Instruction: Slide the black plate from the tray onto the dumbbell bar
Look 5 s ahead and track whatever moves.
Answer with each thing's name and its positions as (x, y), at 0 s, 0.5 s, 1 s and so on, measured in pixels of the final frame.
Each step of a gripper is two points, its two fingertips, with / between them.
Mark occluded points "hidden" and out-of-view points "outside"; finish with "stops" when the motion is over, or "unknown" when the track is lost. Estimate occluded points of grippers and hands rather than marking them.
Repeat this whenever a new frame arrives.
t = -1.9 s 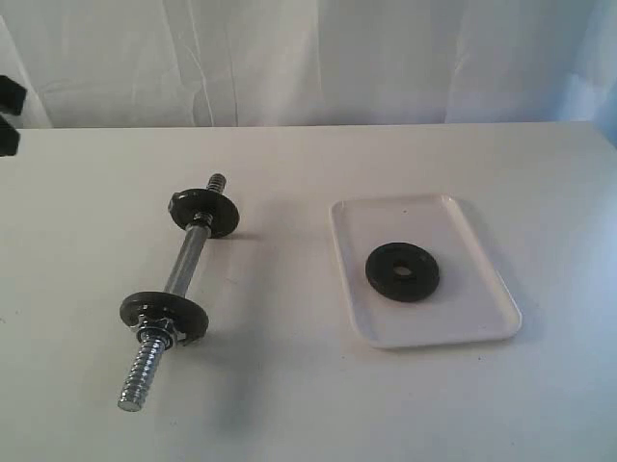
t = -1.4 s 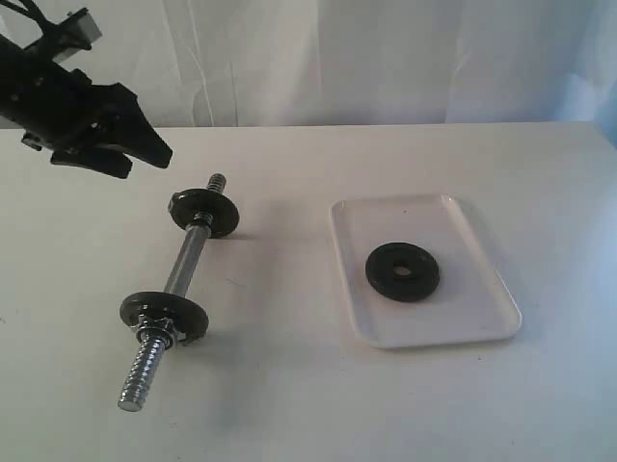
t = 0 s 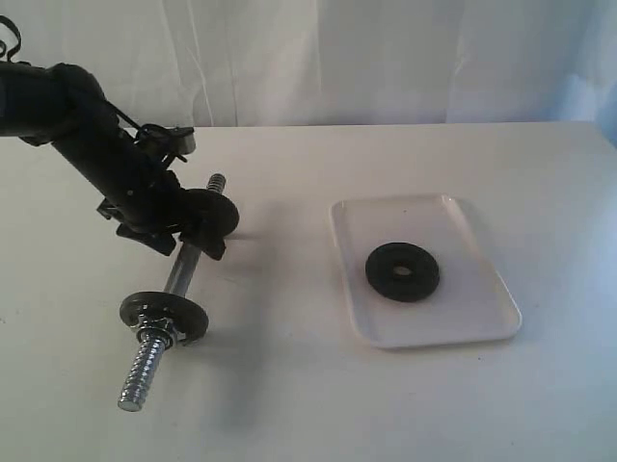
chrome dumbbell bar with plates: (180, 279) (180, 279) (180, 279) (176, 281) (170, 285) (163, 288) (166, 288) (174, 289) (177, 289) (173, 287) (173, 287)
robot's left gripper: (172, 252)/(226, 251) (178, 265)/(232, 263) (189, 259)/(229, 256) (199, 265)/(226, 262) (204, 267)/(226, 266) (207, 272)/(228, 276) (213, 251)/(231, 260) (221, 253)/(239, 261) (216, 257)/(231, 268) (212, 258)/(225, 271) (211, 257)/(225, 270)
robot's right gripper: outside outside outside outside outside outside outside outside outside (454, 228)/(502, 212) (425, 225)/(488, 215)

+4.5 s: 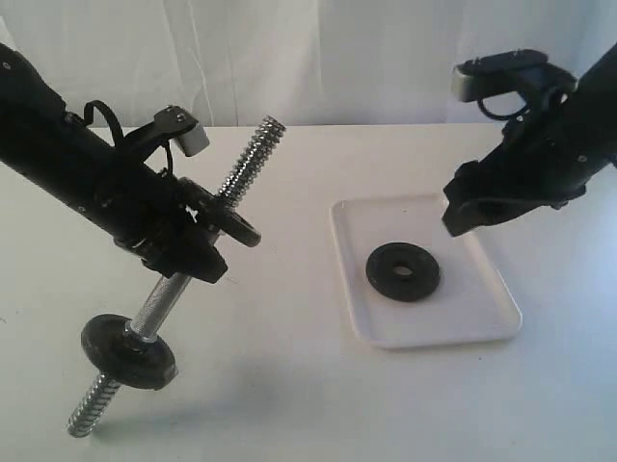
robot's right gripper: (454, 228)/(502, 212) (425, 225)/(488, 215) (405, 231)/(482, 221) (403, 233)/(482, 222) (387, 249)/(453, 227) (386, 270)/(436, 226) (380, 276)/(428, 229) (373, 267)/(422, 222) (372, 288)/(420, 244) (373, 294)/(420, 250) (375, 303)/(421, 259)

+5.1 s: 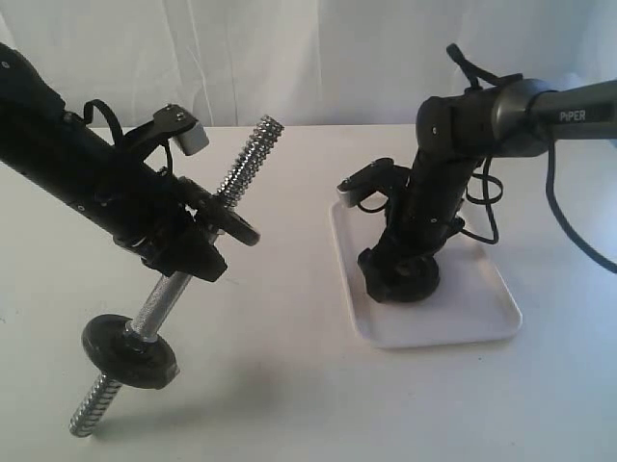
chrome dumbbell bar with plates: (173, 287) (173, 287) (173, 287) (173, 287) (174, 288) (176, 290) (181, 295) (185, 301) (184, 302) (177, 306) (176, 303)
black weight plate: (402, 271) (408, 276) (417, 259) (411, 208) (389, 160) (372, 132) (352, 122) (335, 142) (334, 150) (319, 160) (315, 160)
robot's left gripper: (211, 257)/(224, 270) (211, 257)/(224, 270) (211, 257)/(224, 270) (211, 256)/(224, 270) (211, 256)/(224, 270) (219, 266)/(231, 283) (221, 268)/(232, 284) (226, 277)/(236, 295) (225, 282)/(233, 302) (220, 287)/(226, 308) (219, 285)/(224, 307)
robot's right gripper: (377, 303)/(423, 260) (382, 300)/(435, 266) (374, 262)/(434, 240) (380, 205)/(438, 218) (350, 119)/(388, 160) (349, 95)/(388, 138) (315, 96)/(369, 138) (294, 114)/(352, 152) (294, 123)/(353, 161) (270, 134)/(332, 169) (267, 134)/(329, 170)

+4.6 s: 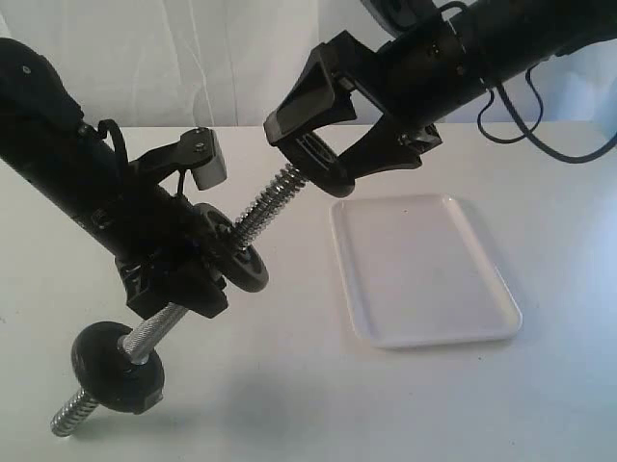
chrome dumbbell bar with plates: (175, 307) (176, 302) (176, 297) (175, 290) (174, 284) (175, 279) (177, 278) (177, 280) (168, 271) (152, 241) (137, 222)
black weight plate: (315, 162) (314, 160) (313, 157) (304, 163) (292, 170) (281, 175) (276, 176) (271, 180) (249, 186) (215, 179) (196, 143)
robot's left gripper: (218, 288)/(224, 309) (219, 284)/(224, 306) (216, 277)/(222, 299) (217, 275)/(223, 298) (217, 276)/(221, 300) (217, 256)/(221, 281) (218, 256)/(223, 281) (217, 260)/(221, 285) (210, 259)/(216, 284) (192, 204)/(199, 232) (171, 188)/(187, 210)
robot's right gripper: (268, 135)/(330, 170) (263, 135)/(325, 171) (256, 138)/(322, 170) (246, 151)/(315, 175) (241, 160)/(311, 180) (218, 155)/(286, 182) (218, 156)/(286, 183) (210, 147)/(284, 179) (275, 4)/(338, 71) (319, 60)/(383, 96) (350, 130)/(419, 133)

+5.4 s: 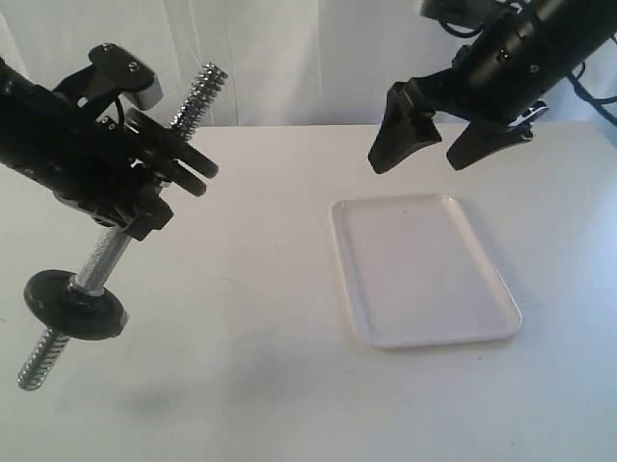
chrome dumbbell bar with plates: (120, 233) (134, 240) (149, 247) (174, 242) (208, 232) (228, 243) (235, 252) (236, 254) (233, 263) (232, 267) (246, 265)
black weight plate: (173, 143) (178, 147) (184, 152) (193, 145) (209, 140) (225, 162) (231, 177) (233, 181) (238, 192) (239, 201) (248, 199)
robot's left gripper: (150, 196)/(171, 212) (145, 197)/(166, 213) (147, 192)/(174, 199) (186, 207)/(212, 205) (221, 185)/(245, 177) (231, 209)/(254, 198) (238, 221)/(259, 209) (240, 223)/(261, 211) (241, 228)/(262, 216) (241, 237)/(263, 225) (250, 233)/(271, 220)
robot's right gripper: (375, 165)/(449, 164) (418, 204)/(419, 204) (469, 105)/(469, 105) outside outside outside outside stops

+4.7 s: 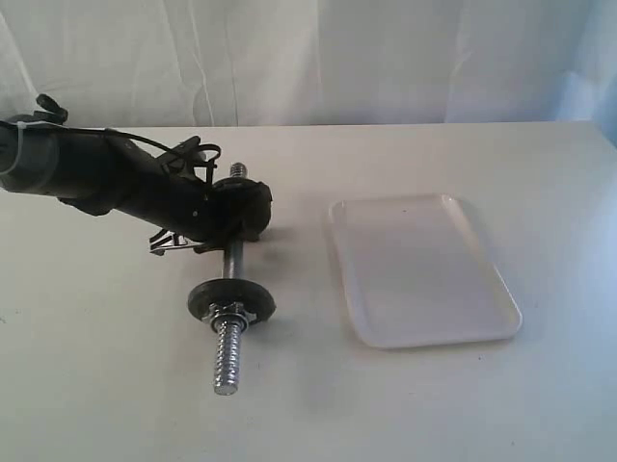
chrome dumbbell bar with plates: (232, 267) (255, 264) (255, 264) (271, 264) (301, 263) (326, 261) (311, 263) (295, 264) stops
black weight plate: (238, 202) (255, 197) (255, 197) (271, 196) (294, 195) (308, 194) (293, 195) (279, 195) stops
robot's left gripper: (241, 237)/(262, 224) (257, 236)/(278, 222) (262, 236)/(282, 222) (276, 236)/(297, 224) (288, 212)/(310, 190) (302, 179)/(306, 175) (275, 217)/(278, 216) (274, 247)/(277, 245) (270, 249)/(273, 247) (247, 225)/(250, 224) (198, 139)/(202, 139)

